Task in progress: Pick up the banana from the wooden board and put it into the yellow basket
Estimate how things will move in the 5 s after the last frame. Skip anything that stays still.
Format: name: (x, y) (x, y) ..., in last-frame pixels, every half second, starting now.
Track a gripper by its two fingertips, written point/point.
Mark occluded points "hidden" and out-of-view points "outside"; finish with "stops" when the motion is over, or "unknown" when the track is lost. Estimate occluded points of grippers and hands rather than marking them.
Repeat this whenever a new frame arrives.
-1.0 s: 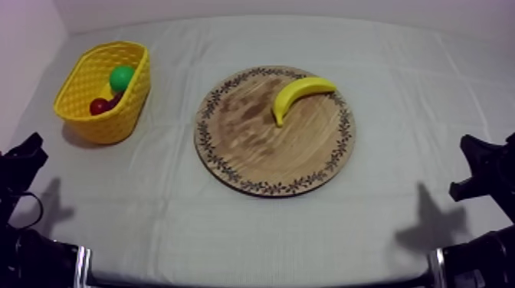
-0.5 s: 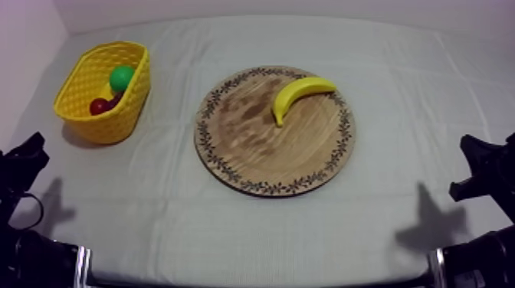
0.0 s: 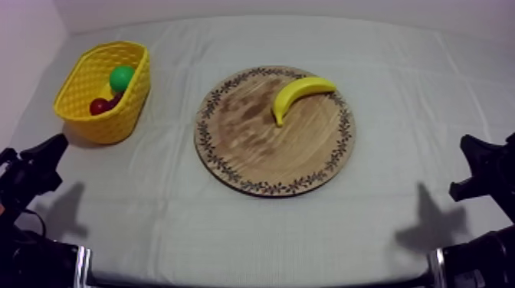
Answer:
robot's left gripper: (70, 142)/(70, 142) (91, 136)/(91, 136) (126, 87)/(126, 87) (187, 36)/(187, 36) (253, 20)/(253, 20) (276, 30)/(279, 32) (271, 22)/(302, 42) (269, 47)/(306, 75) (269, 70)/(304, 100) (274, 75)/(306, 103) (284, 87)/(302, 102)

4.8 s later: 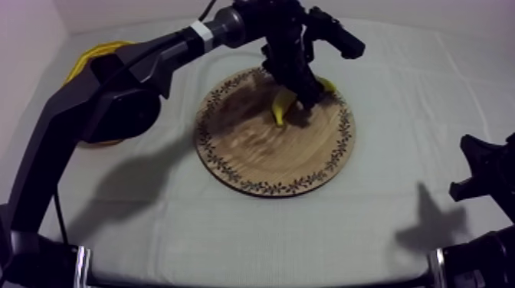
yellow banana: (299, 90) (302, 91) (305, 68) (278, 45) (214, 32) (125, 32) (79, 52) (94, 75) (107, 93) (113, 100) (112, 100)
robot's left gripper: (278, 81)/(305, 104) (288, 87)/(300, 97) (290, 62)/(304, 72) (273, 33)/(290, 42) (197, 33)/(213, 38) (108, 42)/(123, 42) (67, 61)/(82, 58) (84, 87)/(99, 86) (81, 90)/(113, 89) (70, 72)/(108, 68) (60, 75)/(84, 75)

